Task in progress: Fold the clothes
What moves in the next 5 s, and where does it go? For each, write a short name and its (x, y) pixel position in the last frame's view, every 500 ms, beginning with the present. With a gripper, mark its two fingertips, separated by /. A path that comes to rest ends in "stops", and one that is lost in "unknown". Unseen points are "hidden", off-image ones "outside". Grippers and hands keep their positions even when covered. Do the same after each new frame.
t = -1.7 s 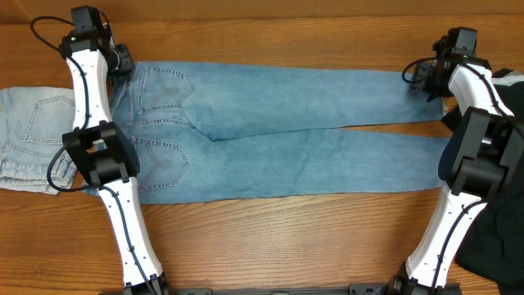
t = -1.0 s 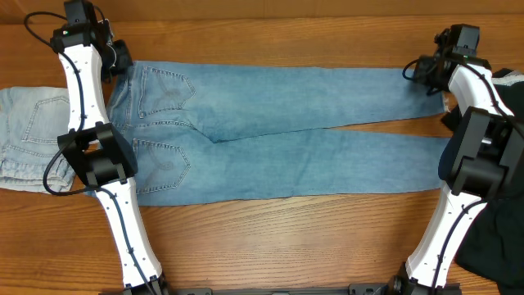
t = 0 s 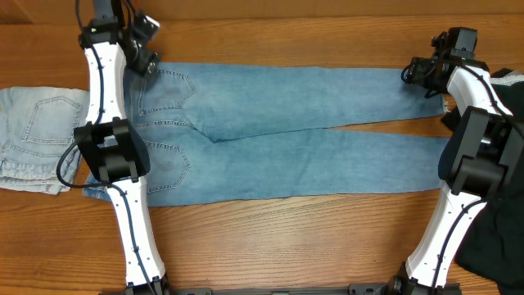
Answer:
robot's left gripper: (125, 48)/(154, 65) (135, 60)/(161, 79) (136, 60)/(160, 80) (136, 63)/(160, 80) (145, 75)/(148, 77) (143, 67)/(154, 73) (149, 58)/(157, 61) (147, 52)/(148, 52) (144, 62)/(146, 62) (144, 63)/(146, 63) (170, 67)/(172, 67)
robot's right gripper: (408, 75)/(432, 81) (406, 70)/(440, 72) (403, 69)/(437, 71) (402, 74)/(435, 76) (402, 74)/(435, 76) (393, 73)/(423, 69) (409, 72)/(409, 72) (415, 63)/(415, 63) (415, 77)/(415, 77) (416, 92)/(416, 92) (416, 120)/(416, 120)

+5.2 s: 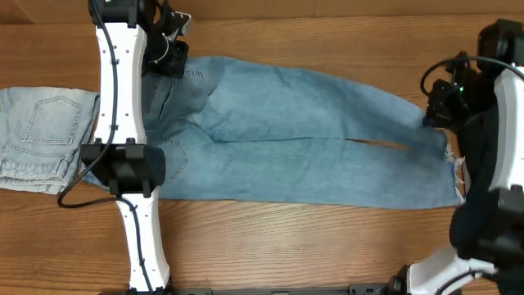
blue jeans with frayed hems: (259, 138) (261, 145) (264, 152) (267, 159) (265, 168) (270, 172) (272, 173) (261, 157) (250, 140) stops
robot's left gripper: (179, 73)/(181, 74) (178, 82)/(180, 82) (171, 116)/(174, 116) (157, 141)/(159, 141) (149, 132)/(151, 131) (150, 131)/(154, 130) (156, 102)/(179, 103) (159, 92)/(178, 93) (156, 90)/(176, 92) (157, 110)/(177, 109) (174, 164)/(174, 163)
robot's right gripper: (424, 122)/(424, 122) (412, 164)/(412, 164) (427, 182)/(427, 182) (437, 186)/(437, 186) (452, 192)/(452, 192) (450, 190)/(474, 220) (423, 169)/(423, 169) (395, 202)/(395, 202) (373, 126)/(373, 126) (418, 116)/(418, 116) (408, 121)/(408, 121)

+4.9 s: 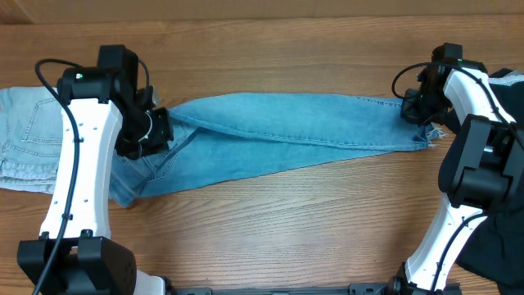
blue jeans with frayed hems: (251, 140) (249, 139) (246, 138) (246, 138) (269, 134) (264, 130) (258, 124) stops
robot's left gripper: (162, 148)/(167, 147) (174, 180)/(174, 180) (177, 163)/(177, 163) (177, 169)/(189, 167) (183, 154)/(209, 151) (190, 151)/(195, 151) (106, 96)/(114, 96) (136, 95)/(136, 95) (127, 81)/(130, 80) (139, 68)/(159, 61) (133, 44)/(133, 44)
robot's right gripper: (408, 121)/(408, 121) (408, 118)/(408, 118) (443, 121)/(443, 121) (376, 127)/(376, 127) (407, 128)/(407, 128) stops

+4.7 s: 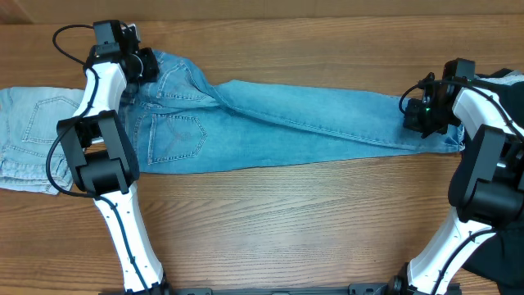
blue jeans with frayed hems: (256, 122) (261, 124) (265, 126) stops
robot's left gripper: (150, 66)/(154, 65) (135, 68)/(135, 68) (136, 117)/(136, 117) (130, 136)/(159, 129) (116, 132)/(133, 115) (124, 125)/(140, 113) (129, 116)/(140, 107) (143, 127)/(149, 122) (119, 129)/(131, 121) (135, 128)/(138, 120) (151, 136)/(154, 131)

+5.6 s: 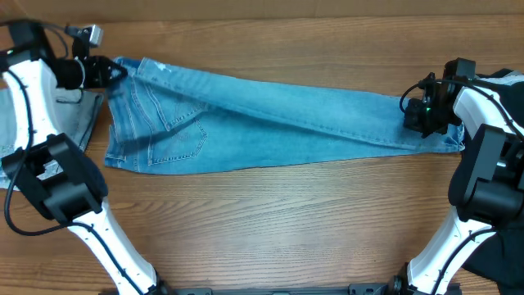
blue jeans with frayed hems: (256, 121) (256, 120) (256, 120) (256, 120) (256, 120) (256, 120) (256, 120) (250, 111) (255, 114) (260, 116) (262, 116)
robot's left gripper: (122, 73)/(125, 73) (111, 42)/(134, 44) (117, 89)/(131, 84) (109, 78)/(125, 77) (110, 45)/(113, 44) (103, 66)/(123, 64) (128, 76)/(140, 76) (119, 43)/(120, 43) (140, 41)/(140, 41) (145, 76)/(145, 76) (181, 116)/(181, 116)

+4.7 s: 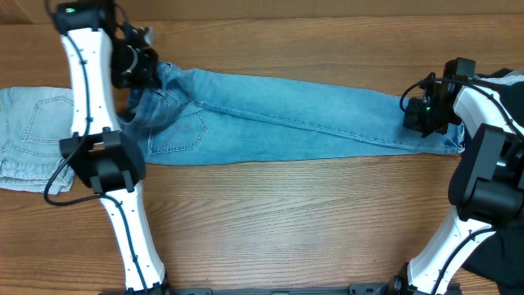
blue jeans with frayed hems: (262, 117) (262, 116) (256, 112) (255, 111) (257, 111) (259, 111) (264, 111) (268, 111) (274, 102) (276, 96) (276, 98)
robot's left gripper: (157, 83)/(157, 83) (169, 82)/(169, 82) (101, 9)/(139, 2) (155, 77)/(162, 76) (151, 63)/(171, 61) (144, 57)/(179, 48) (148, 67)/(185, 57) (148, 67)/(185, 57) (148, 67)/(185, 57) (151, 49)/(162, 47) (156, 97)/(156, 97)
robot's right gripper: (406, 129)/(406, 129) (407, 129)/(407, 130) (407, 114)/(413, 115) (399, 113)/(404, 116) (388, 112)/(397, 116) (388, 118)/(405, 128) (374, 139)/(381, 151) (387, 134)/(387, 134) (402, 45)/(402, 46) (390, 72)/(397, 75) (381, 120)/(381, 120)

